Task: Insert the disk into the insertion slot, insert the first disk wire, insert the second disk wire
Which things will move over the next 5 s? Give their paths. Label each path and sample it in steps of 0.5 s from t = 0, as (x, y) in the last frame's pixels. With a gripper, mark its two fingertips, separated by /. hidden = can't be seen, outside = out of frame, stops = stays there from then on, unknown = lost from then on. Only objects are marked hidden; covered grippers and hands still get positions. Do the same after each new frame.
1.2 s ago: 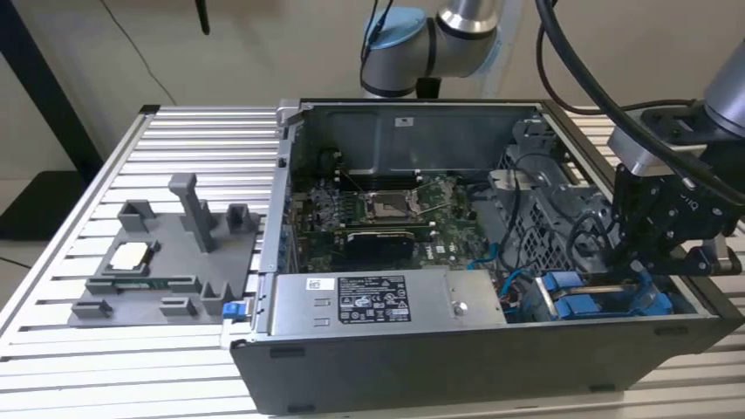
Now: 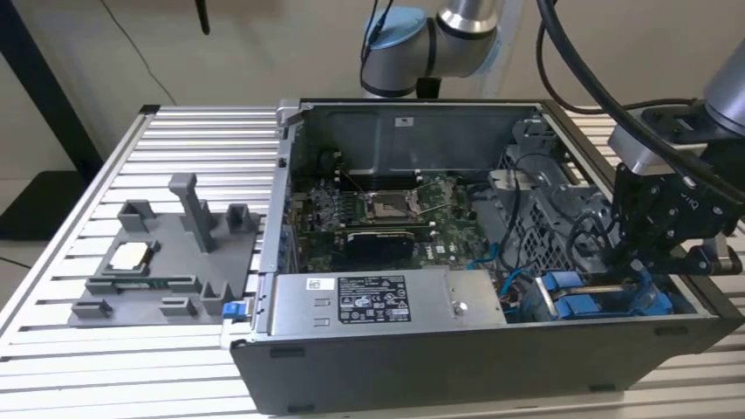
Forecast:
black disk cable: (605, 234) (604, 234) (604, 234) (603, 235) (602, 235) (606, 230) (611, 225) (616, 219) stops
gripper: (616, 265)/(621, 273) (616, 264)/(620, 272) (615, 265)/(620, 273) (612, 269)/(617, 276) (609, 266)/(618, 280) (619, 254)/(628, 268) (630, 239)/(640, 253) (642, 224)/(653, 238) (653, 222)/(664, 236) (671, 220)/(683, 233) (670, 215)/(681, 228)

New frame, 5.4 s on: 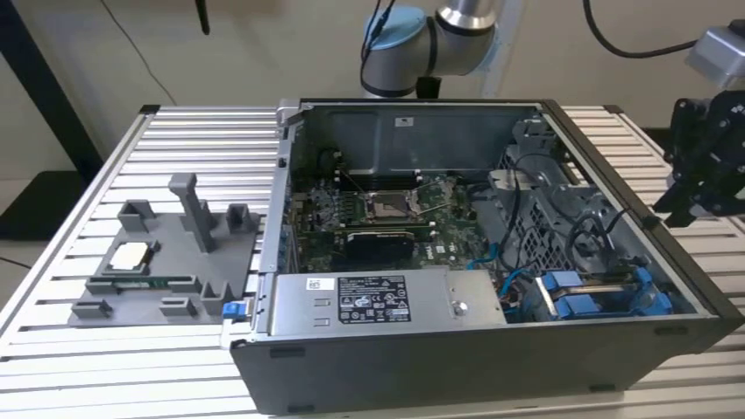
gripper: (664, 211)/(675, 224) (659, 211)/(669, 224) (655, 212)/(665, 225) (652, 212)/(661, 225) (649, 212)/(657, 225) (647, 212)/(654, 225) (646, 213)/(654, 226) (644, 212)/(651, 224) (643, 214)/(647, 220) (643, 212)/(646, 217) (636, 209)/(638, 213)

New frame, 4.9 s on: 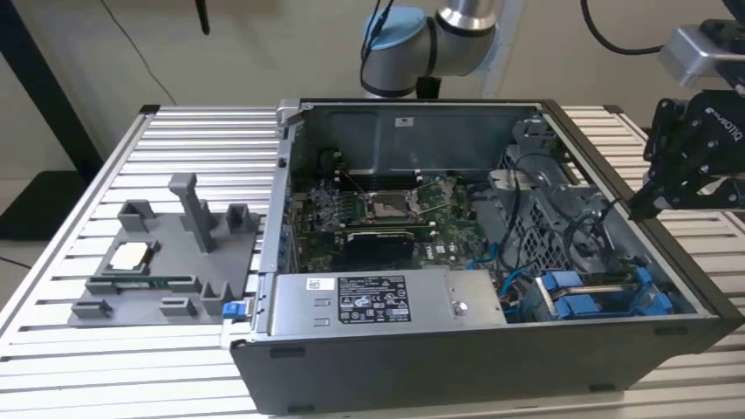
black disk cable: (608, 208) (599, 209) (591, 210) (584, 211) (582, 214) (580, 217) (577, 220) stops
gripper: (638, 209)/(640, 214) (627, 209)/(630, 214) (616, 211)/(619, 216) (607, 213)/(609, 218) (599, 215)/(602, 220) (597, 217)/(599, 222) (596, 218)/(599, 223) (595, 223)/(598, 228) (596, 229)/(599, 234) (597, 231)/(600, 236) (600, 234)/(603, 239)

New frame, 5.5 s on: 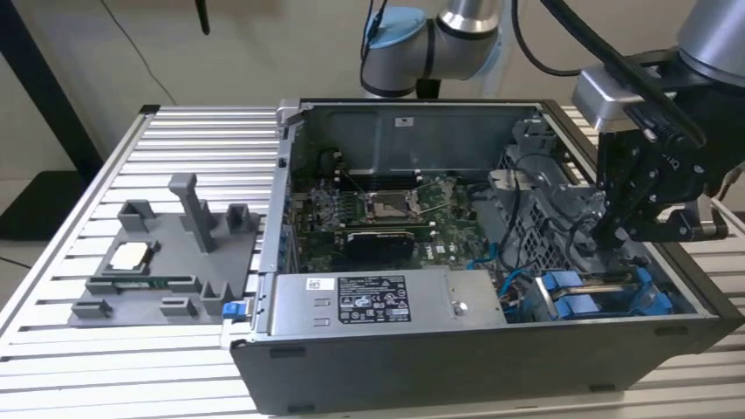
gripper: (604, 239)/(607, 244) (607, 248)/(610, 253) (609, 251)/(612, 256) (608, 251)/(612, 257) (607, 255)/(610, 260) (605, 260)/(608, 265) (604, 261)/(607, 267) stops

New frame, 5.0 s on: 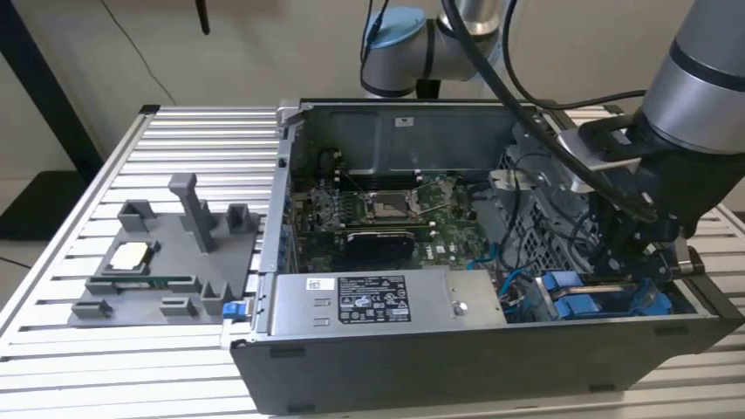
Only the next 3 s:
gripper: (601, 265)/(604, 270) (601, 265)/(604, 270) (599, 267)/(602, 272) (597, 269)/(601, 276) (599, 261)/(606, 273) (608, 248)/(616, 260) (618, 235)/(626, 247)

